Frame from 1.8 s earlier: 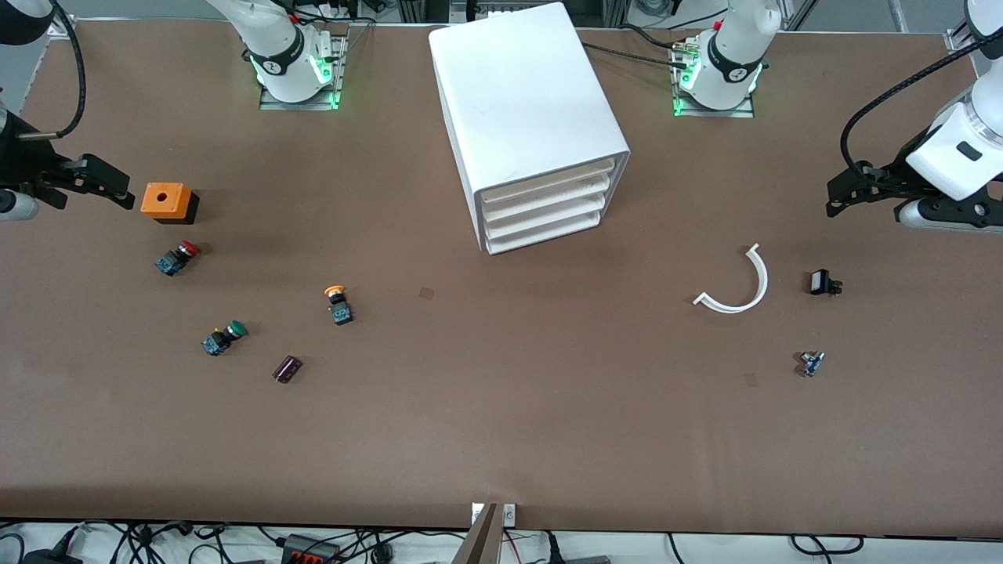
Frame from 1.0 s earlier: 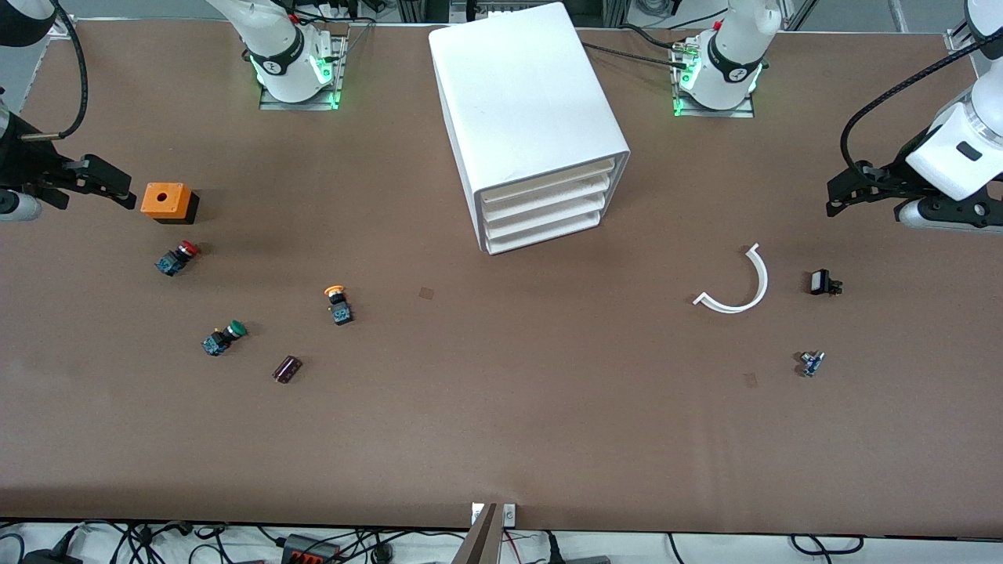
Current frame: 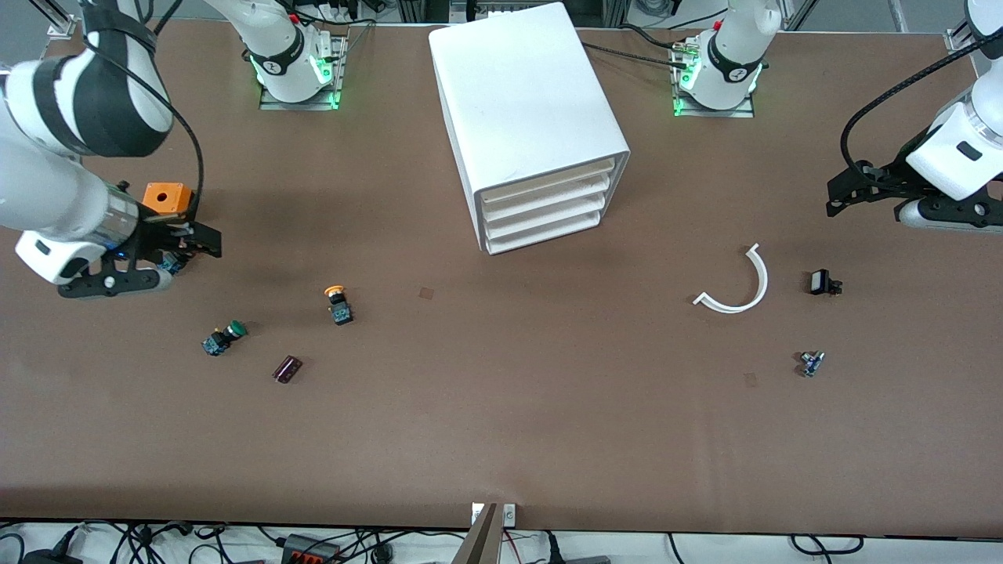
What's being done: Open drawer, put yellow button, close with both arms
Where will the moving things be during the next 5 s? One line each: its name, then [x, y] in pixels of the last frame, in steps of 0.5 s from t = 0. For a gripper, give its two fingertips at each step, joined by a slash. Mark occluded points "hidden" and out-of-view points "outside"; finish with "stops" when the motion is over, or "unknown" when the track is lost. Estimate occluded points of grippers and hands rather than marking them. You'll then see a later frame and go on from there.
white drawer: [547, 177] [547, 177] [547, 177] [547, 177] [547, 177] [547, 177] [547, 177] [548, 178] [553, 187] [562, 204] [570, 219]
robot's left gripper: [830, 212]/[892, 216] [820, 187]/[881, 193] [737, 137]/[782, 152] [662, 184]/[684, 202] [627, 197]/[629, 222] [587, 187]/[583, 208] [567, 174]/[565, 190] [561, 177]/[561, 181] [573, 194]/[573, 198] [592, 236]/[592, 240] [600, 252]/[600, 257]
robot's right gripper: [163, 259]/[217, 253] [218, 290]/[267, 282] [257, 308]/[302, 299] [284, 318]/[327, 307] [305, 319]/[346, 308] [320, 314]/[359, 302] [324, 313]/[357, 302] [332, 311]/[351, 305] [325, 329]/[344, 323] [335, 329]/[357, 319] [401, 303]/[423, 292]

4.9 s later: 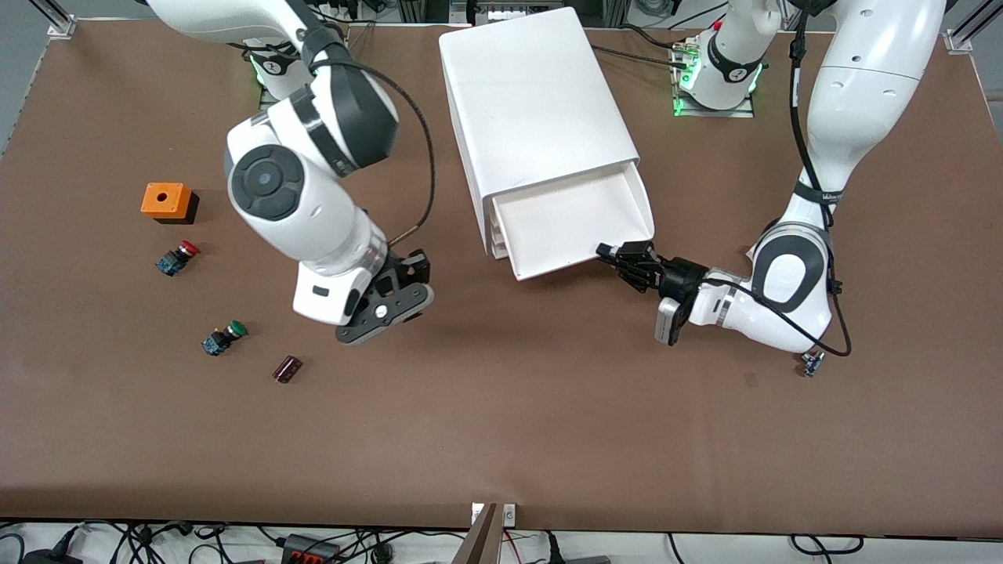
white drawer: [570, 219] [570, 219] [570, 219] [570, 219] [570, 219] [570, 219] [570, 219] [570, 219] [568, 214] [562, 200] [557, 188]
robot's left gripper: [597, 249]/[597, 253] [615, 258]/[619, 275] [647, 262]/[668, 273] [700, 278]/[744, 282] [720, 302]/[765, 303] [721, 313]/[767, 309] [712, 319]/[758, 313] [636, 316]/[680, 308] [573, 277]/[618, 269] [548, 246]/[593, 241] [537, 219]/[581, 216]
robot's right gripper: [393, 308]/[415, 296] [454, 269]/[477, 261] [514, 214]/[538, 208] [539, 208]/[562, 204] [550, 221]/[572, 218] [543, 221]/[580, 215] [512, 225]/[567, 219] [376, 272]/[436, 269] [200, 306]/[261, 305] [103, 290]/[164, 292] [49, 251]/[113, 254]

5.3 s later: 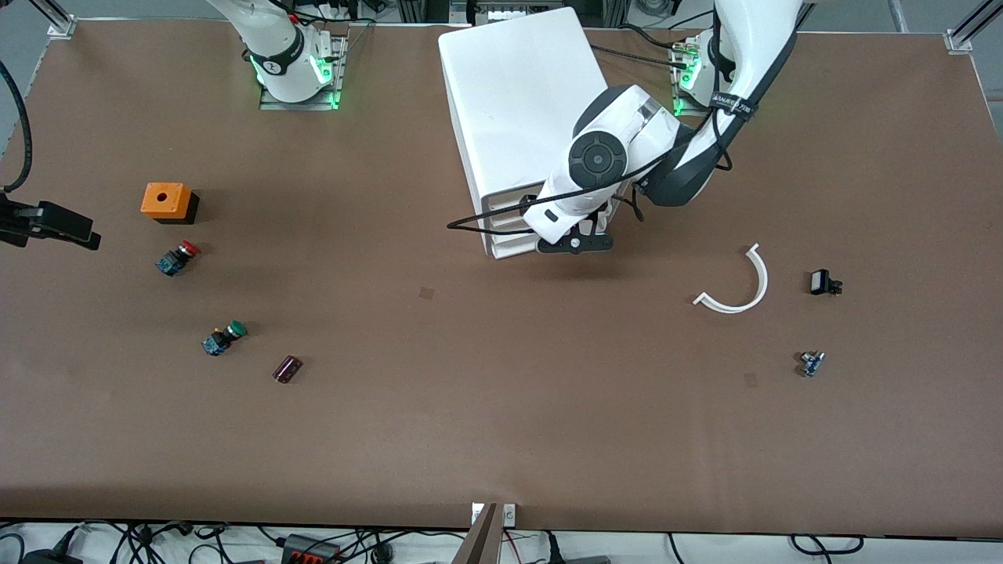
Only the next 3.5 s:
robot's left gripper: [534, 212]/[579, 210] [535, 208]/[579, 206] [588, 238]/[637, 233] [714, 255]/[771, 258] [816, 217]/[882, 230] [824, 193]/[889, 206] stops
robot's right gripper: [29, 240]/[96, 243] [36, 233]/[101, 235] [48, 222]/[112, 224] [62, 207]/[126, 209] [61, 205]/[124, 207] stops

